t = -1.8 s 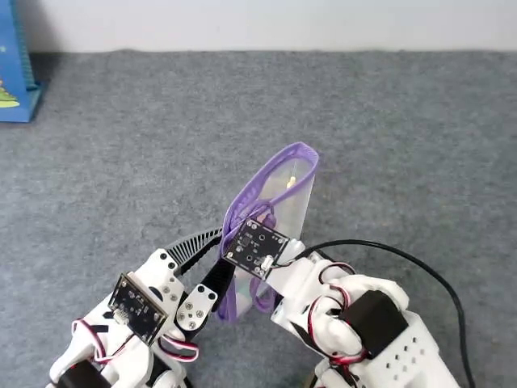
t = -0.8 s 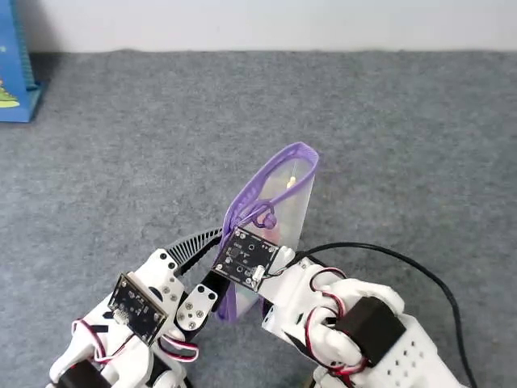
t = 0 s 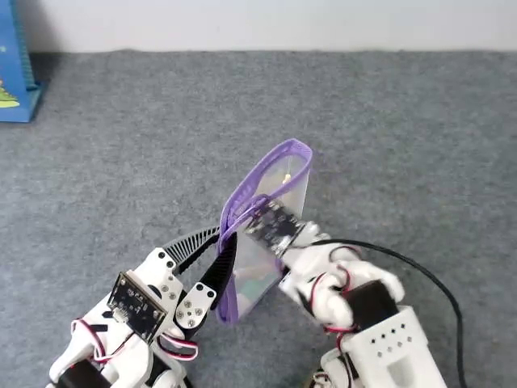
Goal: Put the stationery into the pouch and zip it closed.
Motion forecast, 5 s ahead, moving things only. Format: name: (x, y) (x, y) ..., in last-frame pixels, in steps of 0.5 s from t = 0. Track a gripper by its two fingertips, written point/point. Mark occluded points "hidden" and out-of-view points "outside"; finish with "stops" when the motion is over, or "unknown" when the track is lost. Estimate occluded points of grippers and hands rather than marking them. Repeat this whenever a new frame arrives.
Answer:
translucent purple zipper pouch: (262, 225) (266, 225) (274, 222) (320, 211) (344, 199) (339, 191) (311, 208) (255, 272) (264, 267) (253, 229) (233, 188)
left gripper: (229, 226)/(236, 231) (231, 228)/(238, 234) (233, 228)/(240, 234) (229, 228)/(234, 232) (225, 229)/(229, 231) (225, 229)/(229, 231) (208, 226)/(231, 242) (186, 209)/(236, 241) (187, 212)/(238, 242) (191, 209)/(242, 237) (195, 203)/(246, 230)
right gripper: (283, 234)/(289, 229) (373, 190)/(380, 183) (419, 138)/(425, 130) (460, 116)/(467, 109) (460, 82)/(468, 76) (428, 31)/(439, 23) (321, 29)/(331, 20) (225, 80)/(233, 68) (251, 54)/(261, 41) (221, 54)/(230, 40) (170, 64)/(178, 51)

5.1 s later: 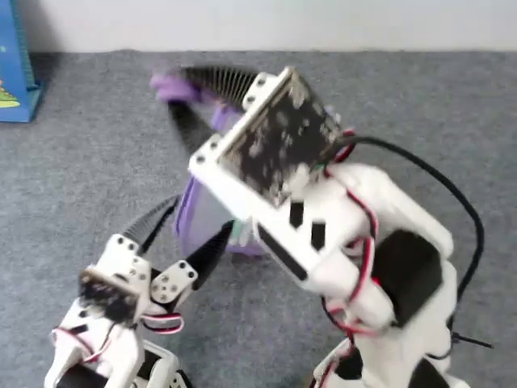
translucent purple zipper pouch: (226, 188) (182, 212) (199, 252) (206, 269) (206, 267) (206, 251) (209, 240) (208, 232) (208, 217) (195, 220) (215, 211)
left gripper: (181, 196)/(235, 219) (145, 194)/(194, 223) (168, 217)/(222, 250) (169, 238)/(225, 273) (164, 249)/(220, 285) (177, 271)/(226, 317) (192, 269)/(234, 309) (189, 237)/(231, 263) (188, 213)/(233, 236) (188, 215)/(235, 230) (195, 208)/(202, 209)
right gripper: (163, 80)/(173, 70) (158, 183)/(166, 166) (181, 136)/(188, 121) (197, 98)/(204, 83) (201, 67)/(208, 53) (213, 31)/(221, 19) (235, 25)/(242, 12) (267, 59)/(275, 44) (302, 124)/(312, 113) (279, 200)/(288, 187) (314, 213)/(322, 201)

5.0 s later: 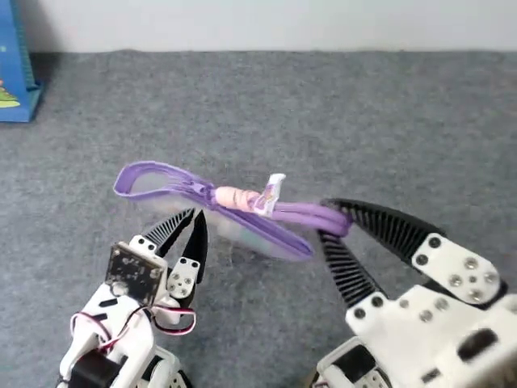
translucent purple zipper pouch: (215, 211) (226, 212) (255, 224) (301, 323) (301, 321) (301, 320) (301, 320) (301, 320) (294, 322) (285, 324) (287, 320)
left gripper: (195, 208)/(202, 209) (197, 208)/(203, 209) (202, 211)/(208, 213) (206, 211)/(211, 213) (208, 213)/(215, 217) (208, 215)/(220, 221) (208, 216)/(222, 222) (208, 217)/(222, 222) (198, 213)/(212, 217) (173, 208)/(187, 210) (165, 208)/(184, 210)
right gripper: (314, 213)/(322, 201) (410, 185)/(421, 177) (476, 211)/(486, 205) (485, 263)/(492, 258) (473, 251)/(484, 249) (445, 251)/(468, 248) (427, 256)/(457, 250) (411, 263)/(440, 253) (360, 271)/(381, 254) (310, 267)/(328, 243) (326, 264)/(351, 238)

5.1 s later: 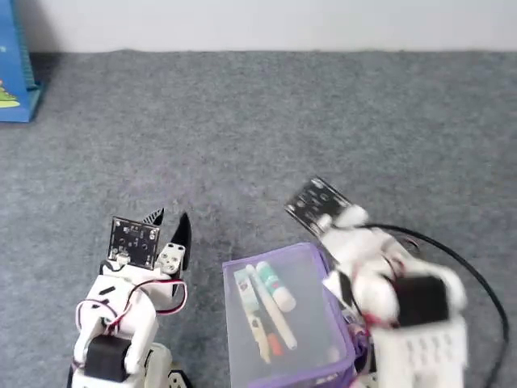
translucent purple zipper pouch: (288, 318) (292, 316) (295, 314) (297, 317) (297, 318) (297, 307) (296, 296) (296, 280) stops
left gripper: (164, 208)/(185, 211) (192, 242)/(232, 264) (207, 261)/(247, 286) (208, 268)/(246, 293) (209, 249)/(251, 280) (196, 234)/(242, 262) (184, 220)/(233, 244) (181, 217)/(231, 241) (189, 242)/(234, 274) (199, 274)/(238, 314) (246, 296)/(271, 346)
right gripper: (333, 264)/(359, 238) (357, 272)/(388, 249) (369, 264)/(398, 243) (366, 255)/(389, 237) (349, 230)/(371, 213) (349, 175)/(372, 158) (349, 119)/(374, 104) (347, 92)/(371, 78) (344, 92)/(367, 79) (340, 98)/(363, 85) (340, 99)/(363, 86)

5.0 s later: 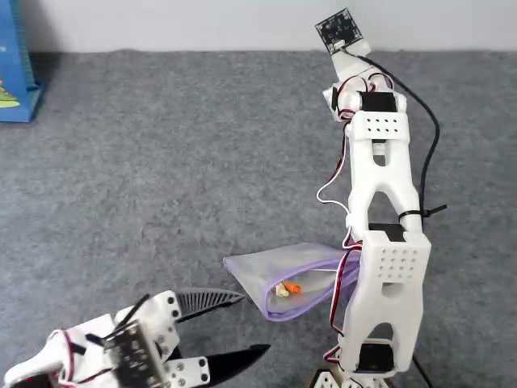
translucent purple zipper pouch: (296, 277) (296, 277) (287, 234) (282, 207) (282, 205) (282, 205) (281, 206) (278, 206) (278, 206) (281, 206) (274, 209)
left gripper: (246, 296)/(271, 346) (275, 279)/(297, 323) (256, 235)/(270, 255) (245, 207)/(254, 213) (245, 204)/(254, 211) (245, 204)/(254, 211) (245, 204)/(254, 211) (244, 204)/(253, 210) (244, 204)/(254, 211) (240, 211)/(259, 226) (221, 211)/(256, 233)
right gripper: (340, 99)/(363, 86) (336, 104)/(358, 91) (351, 116)/(378, 100) (365, 137)/(397, 118) (361, 176)/(393, 154) (326, 203)/(354, 184) (321, 203)/(345, 185) (320, 202)/(334, 190) (330, 192)/(339, 184) (341, 178)/(352, 170) (325, 189)/(336, 181)

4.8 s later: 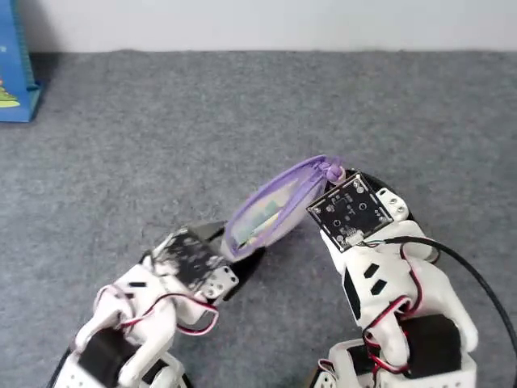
translucent purple zipper pouch: (280, 208) (265, 212) (257, 220) (250, 229) (244, 237) (245, 237) (246, 237) (246, 236) (246, 235) (254, 235) (259, 238)
left gripper: (233, 221)/(266, 247) (203, 196)/(242, 212) (205, 205)/(248, 226) (216, 222)/(261, 252) (224, 236)/(272, 273) (224, 234)/(273, 270) (225, 233)/(275, 268) (225, 233)/(275, 269) (226, 234)/(275, 269) (226, 234)/(275, 269) (212, 220)/(264, 249)
right gripper: (334, 177)/(346, 169) (311, 207)/(322, 199) (302, 229)/(313, 221) (298, 248)/(306, 241) (295, 265)/(305, 256) (301, 274)/(323, 251) (302, 282)/(334, 249) (288, 288)/(319, 257) (273, 294)/(303, 266) (298, 282)/(310, 271) (311, 274)/(323, 262)

